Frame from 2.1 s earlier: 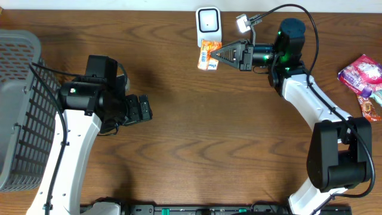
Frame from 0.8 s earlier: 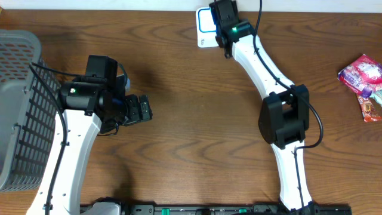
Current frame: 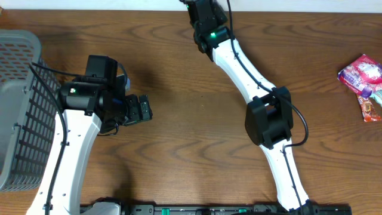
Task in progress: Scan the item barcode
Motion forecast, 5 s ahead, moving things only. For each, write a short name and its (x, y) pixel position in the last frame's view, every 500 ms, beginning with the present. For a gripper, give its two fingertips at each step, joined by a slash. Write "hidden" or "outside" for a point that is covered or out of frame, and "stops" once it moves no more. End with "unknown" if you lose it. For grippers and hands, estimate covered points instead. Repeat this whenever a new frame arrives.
robot's right gripper: (214, 10)/(214, 10) (290, 33)/(290, 33) (334, 63)/(355, 61) (334, 65)/(367, 68) (360, 36)/outside (309, 97)/(354, 101) (290, 145)/(330, 144) (284, 171)/(314, 185) (285, 171)/(313, 187) (286, 162)/(317, 173) (278, 157)/(312, 154)

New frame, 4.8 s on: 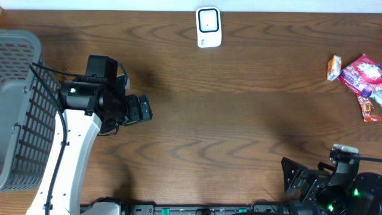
robot's right gripper: (283, 159)/(317, 163) (271, 148)/(304, 140) (262, 134)/(294, 123) (257, 128)/(289, 115) (260, 128)/(292, 119) (269, 124)/(301, 120) stops

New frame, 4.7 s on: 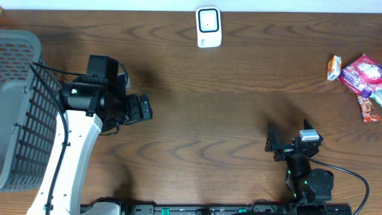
robot's left gripper: (121, 119)/(151, 114) (127, 126)/(155, 126) (125, 127)/(154, 132) (122, 119)/(151, 125) (111, 117)/(142, 121) (102, 121)/(133, 122) (100, 121)/(132, 123) stops

